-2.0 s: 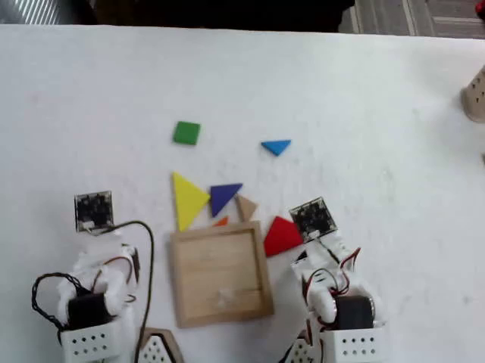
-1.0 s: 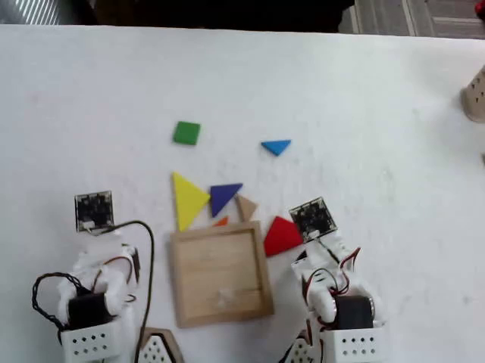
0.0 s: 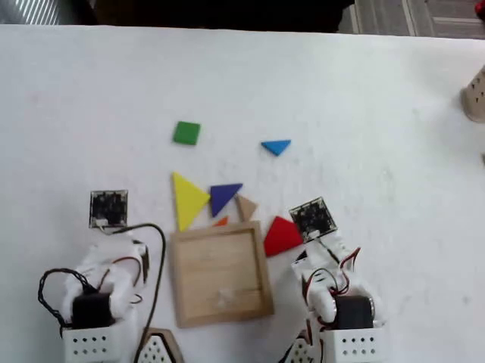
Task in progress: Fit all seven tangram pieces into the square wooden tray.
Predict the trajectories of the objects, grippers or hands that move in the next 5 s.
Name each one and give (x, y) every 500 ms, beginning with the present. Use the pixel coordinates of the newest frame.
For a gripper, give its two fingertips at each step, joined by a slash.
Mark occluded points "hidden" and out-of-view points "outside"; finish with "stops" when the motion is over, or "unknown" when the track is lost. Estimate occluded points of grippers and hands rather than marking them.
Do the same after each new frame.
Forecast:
square wooden tray: (222, 274) (222, 274) (222, 274) (222, 274) (222, 274) (216, 269) (205, 263) (176, 256) (142, 238) (149, 247) (149, 247)
large yellow triangle: (188, 200) (188, 200) (188, 200) (188, 200) (188, 200) (188, 196) (187, 193) (186, 191) (185, 187) stops
left gripper: (124, 262)/(136, 262) (141, 261)/(153, 264) (136, 248)/(153, 252) (150, 250)/(209, 259) (150, 248)/(189, 253) (156, 247)/(180, 250) (156, 243)/(168, 245) (130, 231)/(142, 231) (102, 218)/(114, 216) (102, 231)/(116, 232) (105, 229)/(123, 234)

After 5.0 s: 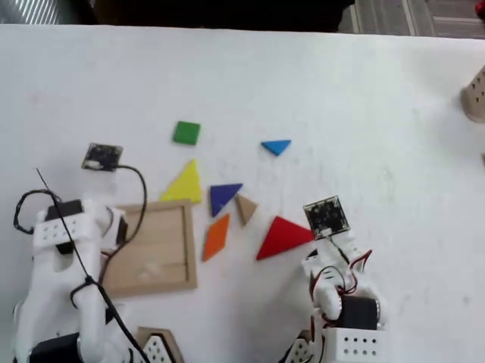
square wooden tray: (149, 247) (149, 247) (146, 239) (149, 245) (150, 247) (158, 247) (168, 247) (174, 247) (174, 253) (174, 262) (174, 262)
orange parallelogram: (216, 237) (216, 237) (216, 237) (216, 237) (216, 237) (221, 239) (227, 241) (231, 243) stops
left gripper: (105, 229)/(123, 234) (134, 220)/(149, 223) (151, 209)/(163, 212) (165, 226)/(177, 231) (177, 246)/(187, 254) (176, 237)/(186, 245) (171, 222)/(183, 228) (168, 198)/(180, 202) (160, 199)/(172, 203) (159, 205)/(171, 209) (163, 196)/(175, 200)

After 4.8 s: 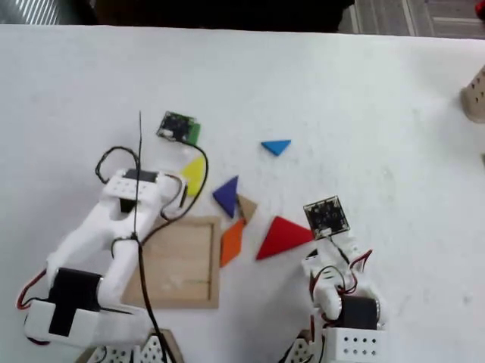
large yellow triangle: (188, 180) (189, 176) (190, 172) (191, 168) (193, 160) stops
green square: (186, 133) (186, 133) (186, 133) (186, 133) (186, 133) (186, 133) (190, 134) hidden hidden hidden (228, 129)
left gripper: (161, 197)/(174, 201) (164, 194)/(177, 197) (167, 190)/(179, 193) (170, 183)/(183, 186) (174, 161)/(186, 164) (164, 132)/(177, 132) (170, 138)/(182, 139) (202, 151)/(213, 154) (223, 161)/(234, 165) (203, 160)/(215, 164) (178, 183)/(190, 187)

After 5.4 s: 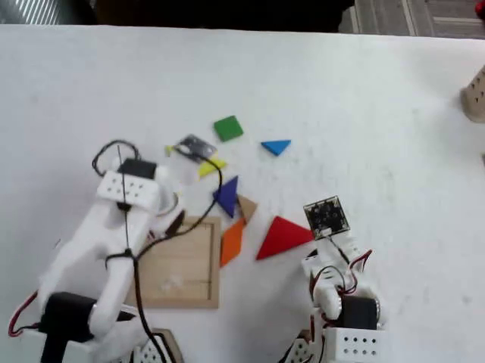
square wooden tray: (174, 262) (173, 258) (170, 236) (168, 222) (171, 222) (177, 224) (184, 225) stops
dark purple triangle: (227, 196) (227, 196) (229, 193) (231, 187) (232, 186) (236, 183) (239, 180) stops
small tan triangle: (246, 208) (246, 208) (246, 207) (247, 206) (248, 206) (250, 205) (253, 205) (257, 205) (257, 205) hidden hidden
left gripper: (155, 227)/(167, 233) (156, 224)/(167, 229) (160, 207)/(172, 211) (150, 193)/(162, 197) (120, 207)/(132, 211) (124, 225)/(136, 230) (128, 235)/(140, 239) (122, 225)/(136, 226) (96, 213)/(113, 208) (93, 212)/(110, 206) (92, 209)/(110, 203)
right gripper: (324, 253)/(313, 256) (324, 253)/(313, 256) (324, 253)/(313, 256) (324, 253)/(313, 256) (324, 253)/(313, 256) (324, 253)/(313, 256) (324, 253)/(313, 256) (326, 246)/(315, 250) (326, 226)/(314, 229) (290, 202)/(278, 206) (262, 188)/(250, 191)

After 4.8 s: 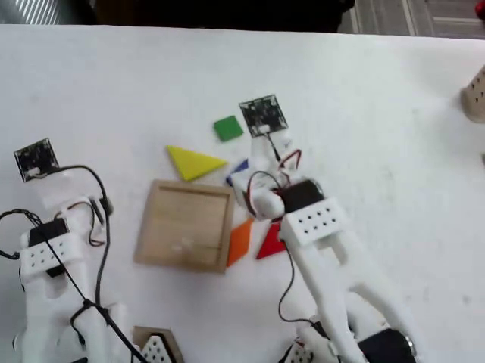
dark purple triangle: (241, 179) hidden hidden hidden hidden hidden hidden hidden (272, 186) (277, 183) (278, 182)
left gripper: (91, 211)/(108, 205) (95, 204)/(113, 198) (103, 200)/(120, 195) (103, 200)/(120, 195) (103, 200)/(120, 195) (103, 200)/(121, 195) (104, 200)/(121, 196) stops
right gripper: (267, 188)/(255, 191) (252, 189)/(239, 190) (252, 191)/(240, 190) (243, 192)/(231, 192) (240, 190)/(228, 190) (242, 186)/(230, 186) (246, 183)/(234, 183) (256, 181)/(244, 180) (279, 174)/(266, 172) (292, 166)/(280, 164) (288, 172)/(276, 170)

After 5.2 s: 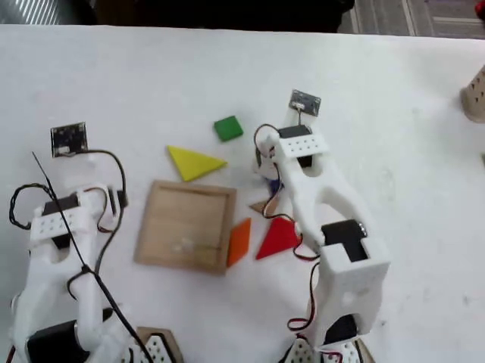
dark purple triangle: (278, 182) (279, 181) (287, 172) (298, 162) (304, 152) (304, 152) (304, 152) (304, 152) (305, 153) (308, 156) (310, 157)
right gripper: (285, 176)/(273, 173) (283, 172)/(271, 169) (293, 168)/(281, 163) (309, 162)/(298, 157) (336, 153)/(325, 147) (323, 148)/(313, 142) (316, 145)/(305, 139) (312, 144)/(302, 138) (318, 146)/(300, 140) (329, 150)/(299, 144) (338, 154)/(299, 147)

